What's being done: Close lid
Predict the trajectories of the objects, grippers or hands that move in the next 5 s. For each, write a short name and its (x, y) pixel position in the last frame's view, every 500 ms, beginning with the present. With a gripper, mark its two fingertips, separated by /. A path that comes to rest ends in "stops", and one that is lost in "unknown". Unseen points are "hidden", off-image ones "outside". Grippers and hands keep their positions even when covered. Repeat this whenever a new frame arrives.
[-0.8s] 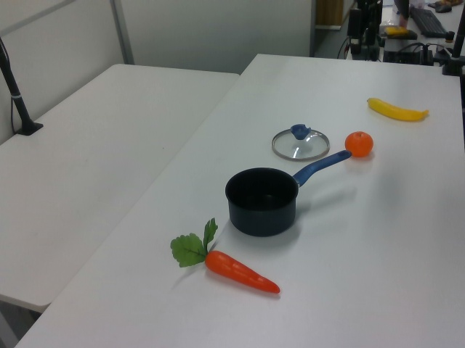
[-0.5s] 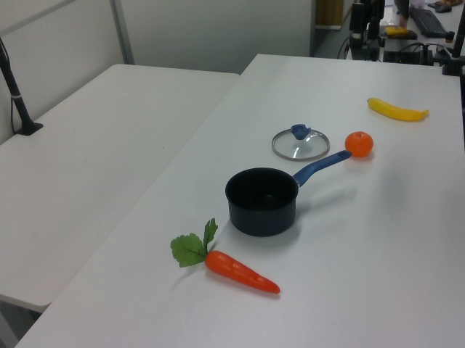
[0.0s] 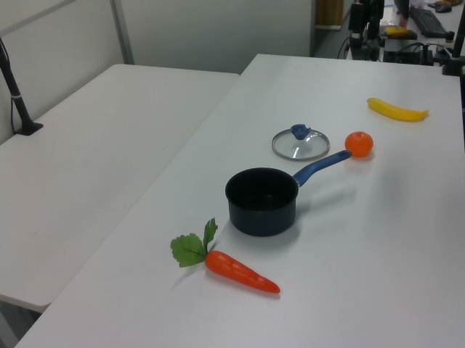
glass lid with blue knob: (301, 143) (301, 143) (301, 143) (301, 143) (301, 143) (301, 143) (301, 143) (301, 143) (302, 140) (304, 122) (318, 108)
gripper: (371, 40)/(357, 49) (356, 58)/(343, 69) (333, 72)/(315, 82) (321, 92)/(299, 100) (317, 112)/(295, 122) (311, 120)/(289, 129) (310, 123)/(289, 133) (309, 127)/(291, 136) (307, 129)/(293, 136) (313, 106)/(299, 113) (329, 91)/(314, 98)

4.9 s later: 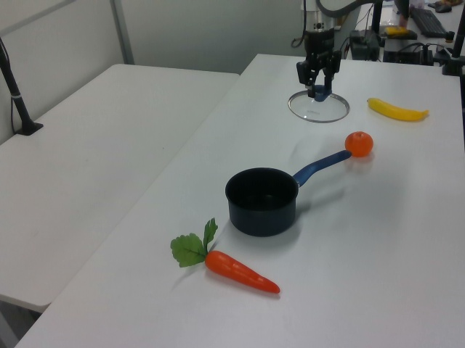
glass lid with blue knob: (319, 105) (311, 126) (300, 146) (284, 164) (270, 175) (261, 180) (257, 186) (259, 190) (263, 189) stops
gripper: (327, 91)/(313, 98) (322, 104)/(307, 111) (308, 128)/(292, 136) (292, 149)/(274, 157) (280, 159)/(262, 166) (272, 162)/(253, 168) (268, 169)/(249, 175) (270, 171)/(248, 178) (273, 173)/(251, 180) (275, 174)/(257, 182) (281, 151)/(253, 160)

